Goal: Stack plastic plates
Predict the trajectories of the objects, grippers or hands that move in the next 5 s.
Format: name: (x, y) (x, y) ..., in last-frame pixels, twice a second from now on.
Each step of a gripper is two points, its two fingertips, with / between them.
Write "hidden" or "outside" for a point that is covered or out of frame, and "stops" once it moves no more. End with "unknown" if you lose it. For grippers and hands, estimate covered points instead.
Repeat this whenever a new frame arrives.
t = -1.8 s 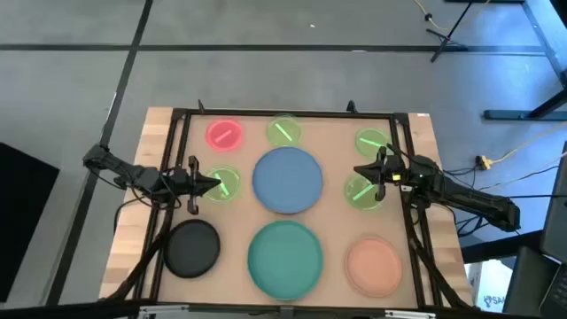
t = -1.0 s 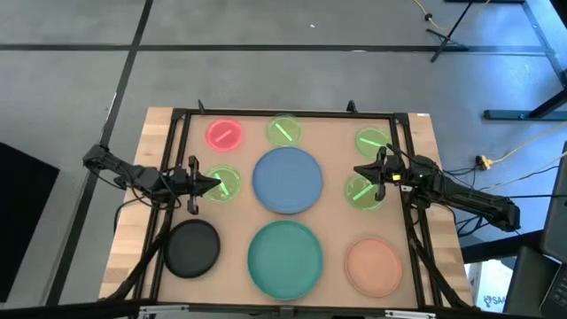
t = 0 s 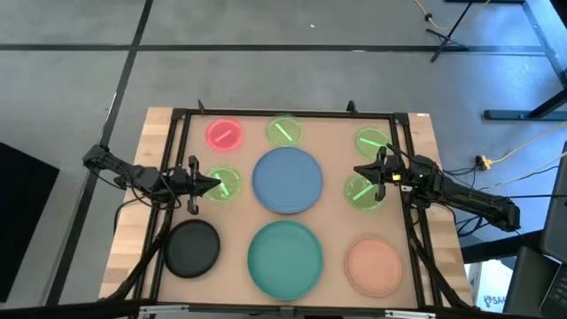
teal plate: (284, 260) (284, 260) (284, 260) (284, 260) (284, 260) (284, 260) (284, 261) (282, 262) (281, 264) (284, 263) (295, 217)
robot's left gripper: (221, 182)/(221, 182) (220, 176)/(220, 176) (218, 166)/(218, 167) (220, 175)/(220, 175) (239, 191)/(239, 191) (269, 210)/(269, 212) (266, 223)/(268, 231) (265, 226)/(268, 233) (268, 230)/(268, 232) (281, 224)/(281, 224) (287, 181)/(288, 182)
robot's right gripper: (354, 170)/(354, 169) (354, 169)/(354, 169) (354, 172)/(354, 172) (357, 167)/(357, 167) (353, 163)/(353, 163) (352, 164)/(352, 164) (351, 162)/(351, 162) (348, 162)/(348, 161) (348, 161)/(348, 161) stops

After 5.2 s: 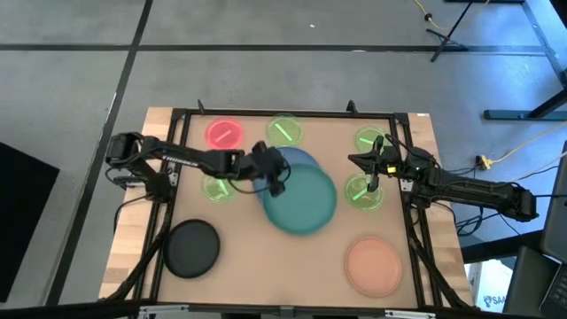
teal plate: (299, 198) (292, 175) (290, 178) stops
black plate: (191, 248) (191, 248) (191, 248) (191, 248) (191, 248) (191, 248) (191, 249) (204, 256) (243, 236) (275, 187) (285, 179)
robot's left gripper: (287, 165)/(287, 166) (277, 147)/(278, 148) (275, 148)/(277, 152) (264, 159)/(267, 166) (229, 194)/(231, 201) (198, 213)/(200, 220) (195, 220)/(196, 227) (202, 228)/(202, 229) (236, 208)/(236, 208) (262, 163)/(262, 164) (269, 162)/(269, 162)

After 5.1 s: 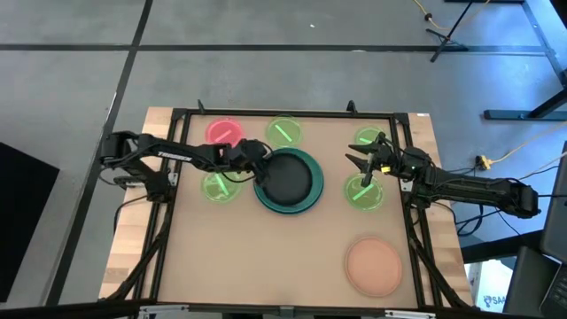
peach plate: (373, 267) (373, 267) (373, 267) (373, 267) (373, 267) (370, 267) (353, 258) (329, 234) (306, 205) (288, 182) (287, 183)
robot's left gripper: (269, 161)/(269, 162) (270, 166)/(273, 173) (270, 198)/(271, 206) (270, 204)/(270, 211) (269, 203)/(270, 210) (269, 203)/(270, 210) (268, 201)/(269, 209) (256, 201)/(257, 209) (256, 199)/(257, 207) (255, 201)/(256, 209) (251, 202)/(252, 211)
robot's right gripper: (346, 154)/(348, 146) (344, 160)/(347, 152) (348, 191)/(348, 183) (357, 231)/(356, 223) (359, 240)/(358, 232) (360, 240)/(359, 238) (351, 234)/(351, 233) (325, 196)/(325, 196) (306, 161)/(306, 161) (300, 162)/(300, 161) (298, 163)/(302, 156)

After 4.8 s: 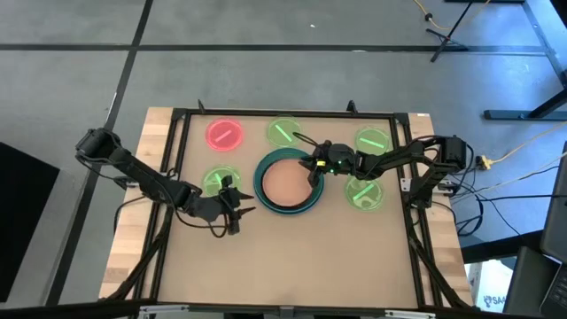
small translucent green plate: (221, 183) (221, 183) (221, 183) (232, 179) (243, 175) (263, 174) (284, 174) (288, 178) stops
robot's left gripper: (254, 198)/(256, 207) (232, 198)/(234, 207) (226, 196)/(228, 204) (226, 197)/(227, 198) (241, 191)/(242, 191) (272, 190)/(272, 191) (285, 191)/(285, 192) (286, 192)/(286, 200) (276, 192)/(276, 200) (254, 178)/(256, 186) (235, 163)/(239, 169)
robot's right gripper: (299, 163)/(301, 159) (301, 157)/(304, 148) (304, 160)/(307, 150) (302, 165)/(304, 155) (306, 172)/(308, 160) stops

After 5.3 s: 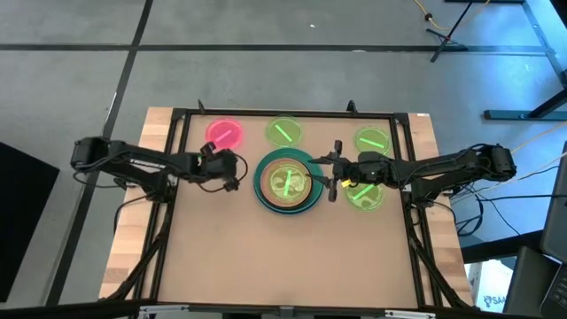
small translucent pink plate: (224, 135) (224, 135) (224, 135) (225, 134) (225, 134) (224, 132) (222, 135) (247, 148) (272, 162) (282, 170) (286, 178)
robot's left gripper: (230, 159)/(234, 165) (227, 159)/(230, 165) (222, 160)/(224, 166) (227, 150)/(229, 157) (223, 145)/(225, 151) (223, 148)/(223, 149) (226, 149)/(226, 149) (242, 156)/(242, 156) (267, 178)/(267, 178) (277, 189)/(277, 189) (281, 195)/(281, 196)

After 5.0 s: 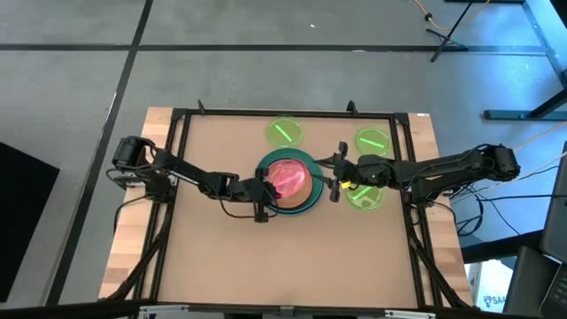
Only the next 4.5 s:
robot's left gripper: (281, 195)/(281, 196) (275, 191)/(276, 198) (268, 188)/(269, 196) (260, 186)/(261, 194) stops
robot's right gripper: (311, 174)/(314, 162) (311, 174)/(313, 162) (311, 175)/(314, 163) (334, 184)/(336, 174) (351, 212)/(352, 202) (352, 201)/(356, 192) (355, 195)/(355, 193) (355, 194)/(355, 194) (355, 193)/(355, 193) (353, 189)/(353, 189)

